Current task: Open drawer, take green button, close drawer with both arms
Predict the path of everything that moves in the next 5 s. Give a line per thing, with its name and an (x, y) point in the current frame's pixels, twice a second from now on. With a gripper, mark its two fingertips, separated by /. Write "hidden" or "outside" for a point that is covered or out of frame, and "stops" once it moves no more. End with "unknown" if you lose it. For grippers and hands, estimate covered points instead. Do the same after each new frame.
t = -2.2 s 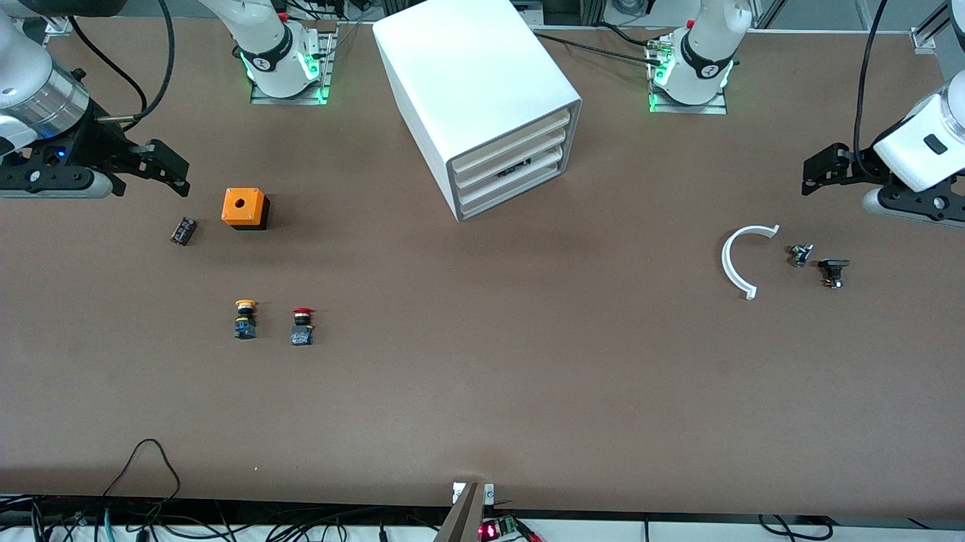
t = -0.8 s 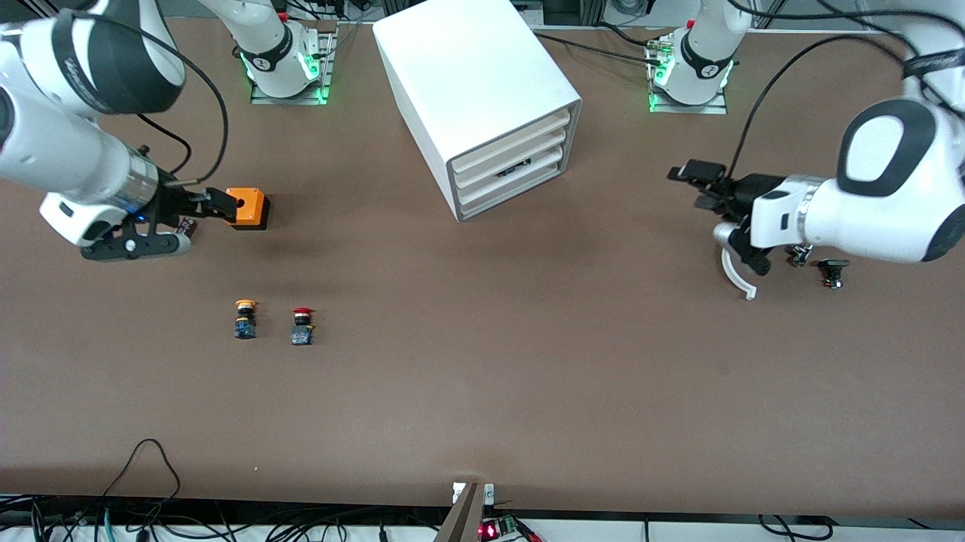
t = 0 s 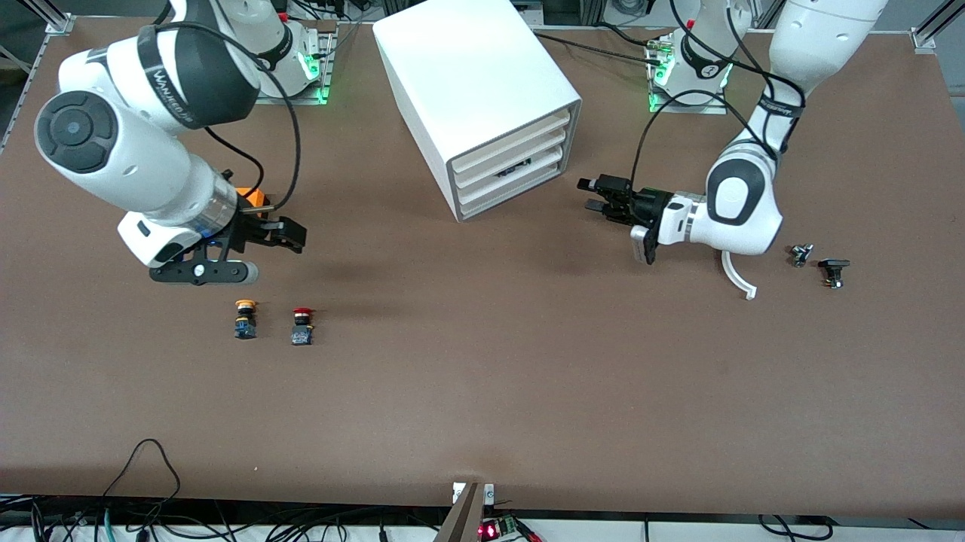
white bottom drawer: (498, 160) (498, 160) (498, 160) (499, 162) (505, 171) (516, 186) (525, 199) stops
green push button: (514, 167) (514, 167) (514, 168) (515, 171) (522, 183) (534, 202) (544, 218) stops
robot's left gripper: (577, 184)/(584, 203) (553, 172)/(556, 189) (542, 163)/(543, 173) (540, 161)/(540, 165) (558, 199)/(559, 203) (570, 223)/(571, 227) (592, 233)/(600, 252) (649, 241)/(671, 262) (705, 235)/(745, 253) (752, 233)/(806, 249) (762, 235)/(818, 251)
robot's right gripper: (246, 247)/(299, 248) (282, 243)/(334, 250) (312, 238)/(363, 252) (342, 234)/(391, 252) (367, 228)/(413, 250) (414, 222)/(455, 251) (473, 214)/(505, 246) (505, 220)/(530, 254) (521, 210)/(541, 245) (528, 203)/(547, 235) (531, 214)/(540, 229)

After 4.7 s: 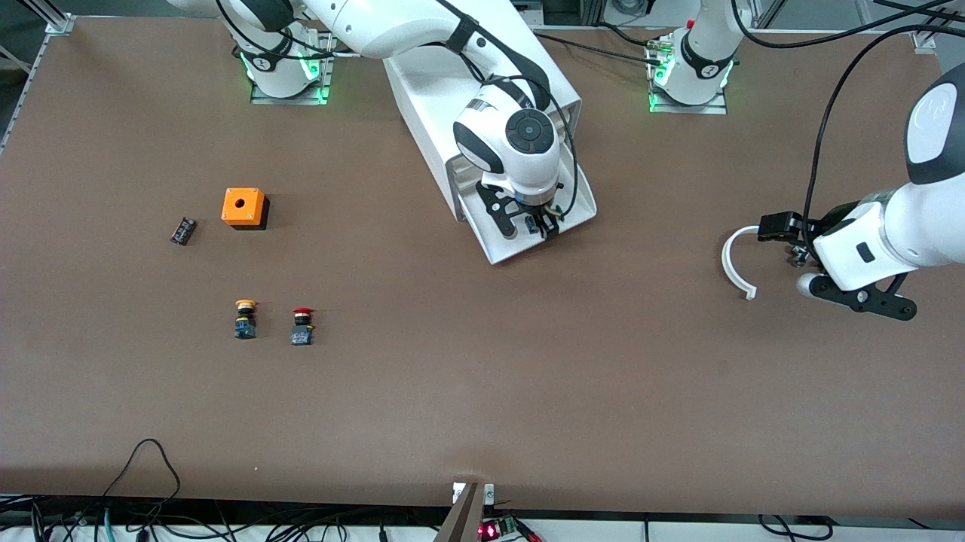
white bottom drawer: (525, 199) (525, 199) (525, 199) (525, 199) (525, 199) (525, 199) (525, 199) (525, 199) (519, 191) (507, 173) (498, 161)
green push button: (544, 218) (544, 218) (540, 223) (484, 248) (420, 276) (367, 303) (355, 316) (357, 321) stops
robot's left gripper: (762, 235)/(817, 251) (762, 236)/(819, 250) (762, 237)/(819, 250) (763, 237)/(819, 250) (760, 239)/(817, 247) (730, 263)/(783, 261) (623, 289)/(666, 276) (564, 276)/(602, 260) (540, 257)/(576, 242) (509, 222)/(546, 211) (498, 204)/(534, 194)
robot's right gripper: (527, 205)/(544, 234) (532, 215)/(540, 229) (527, 221)/(538, 234) (476, 250)/(492, 261) (405, 288)/(424, 291) (344, 319)/(363, 317) (344, 327)/(361, 324) (345, 332)/(362, 330) (316, 343)/(356, 338) (288, 340)/(336, 334) (242, 315)/(294, 311)

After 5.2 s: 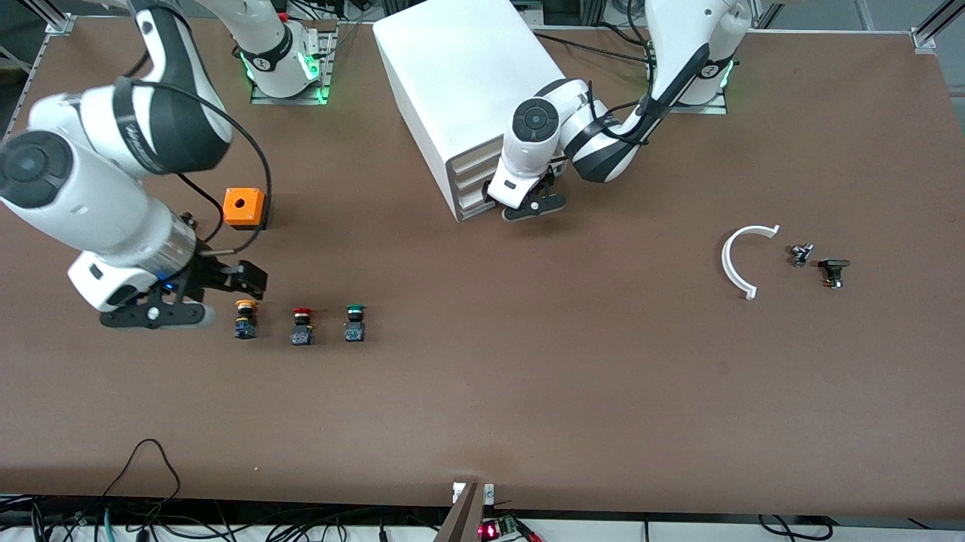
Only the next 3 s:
robot's left gripper: (496, 200)/(532, 191) (497, 203)/(534, 193) (522, 216)/(562, 205) (603, 240)/(652, 238) (690, 249)/(746, 257) (767, 230)/(828, 240) (797, 204)/(860, 210)
robot's right gripper: (205, 298)/(259, 296) (159, 243)/(217, 244) (119, 201)/(181, 205) (116, 193)/(176, 195) (93, 182)/(154, 182) stops

